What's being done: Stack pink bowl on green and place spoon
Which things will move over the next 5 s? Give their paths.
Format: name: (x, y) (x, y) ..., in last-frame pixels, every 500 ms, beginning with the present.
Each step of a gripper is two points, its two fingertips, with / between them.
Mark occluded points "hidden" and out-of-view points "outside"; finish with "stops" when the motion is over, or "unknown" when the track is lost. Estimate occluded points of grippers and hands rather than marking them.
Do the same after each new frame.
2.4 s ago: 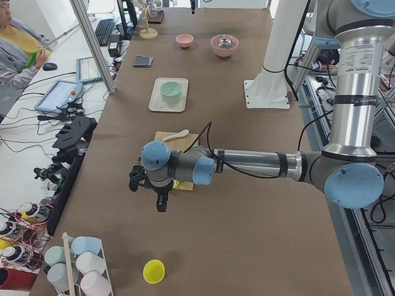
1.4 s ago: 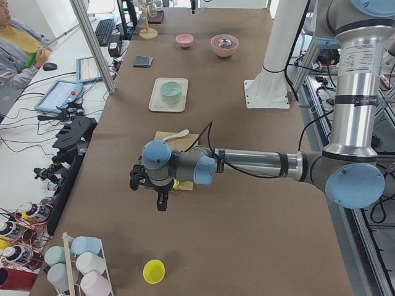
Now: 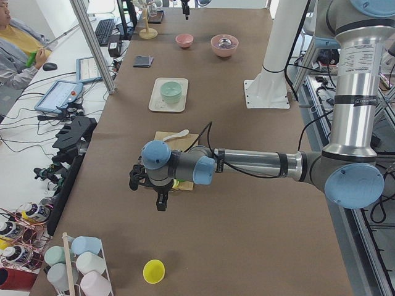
small pink bowl: (185, 41) (185, 41) (185, 41) (185, 41) (185, 41) (184, 41) (184, 42) (184, 42) (180, 43) (171, 44) (168, 50)
left gripper: (161, 210)/(162, 206) (161, 210)/(162, 206) (161, 210)/(162, 206) (161, 211)/(162, 206) (162, 212)/(163, 207) (161, 210)/(162, 205) (159, 203)/(159, 199) (156, 197)/(157, 193) (156, 184)/(157, 180) (161, 160)/(162, 156) (165, 147)/(165, 143)
right gripper: (187, 20)/(187, 18) (187, 25)/(187, 23) (187, 29)/(186, 27) (186, 34)/(185, 32) (185, 36)/(185, 34) (184, 38)/(184, 36) (184, 39)/(183, 36) (183, 39)/(183, 37) (180, 40)/(180, 38) (174, 42)/(173, 39) (171, 48)/(171, 45)

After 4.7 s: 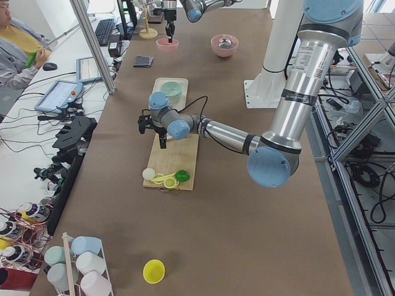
small pink bowl: (167, 45) (168, 55) (169, 66) (170, 76) (169, 76) hidden hidden (171, 88) stops
white spoon: (177, 134) (177, 134) (177, 134) (177, 134) (178, 133) hidden hidden (159, 88) hidden hidden hidden
left gripper: (163, 149)/(164, 145) (166, 145)/(167, 142) (169, 142)/(170, 138) (172, 138)/(173, 135) (173, 137)/(174, 134) (164, 117)/(164, 114) (154, 96)/(155, 93) (156, 95)/(157, 93) (155, 106)/(156, 103) (154, 119)/(155, 116) (151, 162)/(152, 159)
right gripper: (170, 43)/(170, 40) (172, 52)/(172, 50) (173, 62)/(173, 60) (174, 72)/(175, 70) (172, 73)/(173, 71) (172, 75)/(173, 72) (172, 75)/(174, 72) (171, 60)/(175, 57) (170, 51)/(174, 48) (170, 42)/(174, 39) (175, 32)/(178, 29)

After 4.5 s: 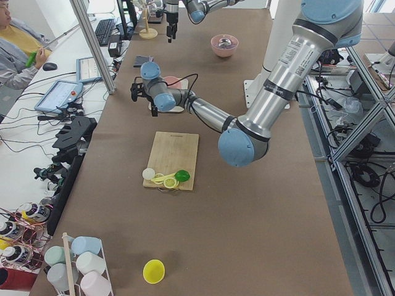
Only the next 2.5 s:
left gripper: (154, 117)/(155, 113) (151, 160)/(152, 156) (148, 203)/(150, 198) (147, 222)/(148, 217) stops
right gripper: (170, 43)/(174, 39) (175, 32)/(177, 30) (180, 22)/(181, 20) (182, 17)/(182, 15) stops

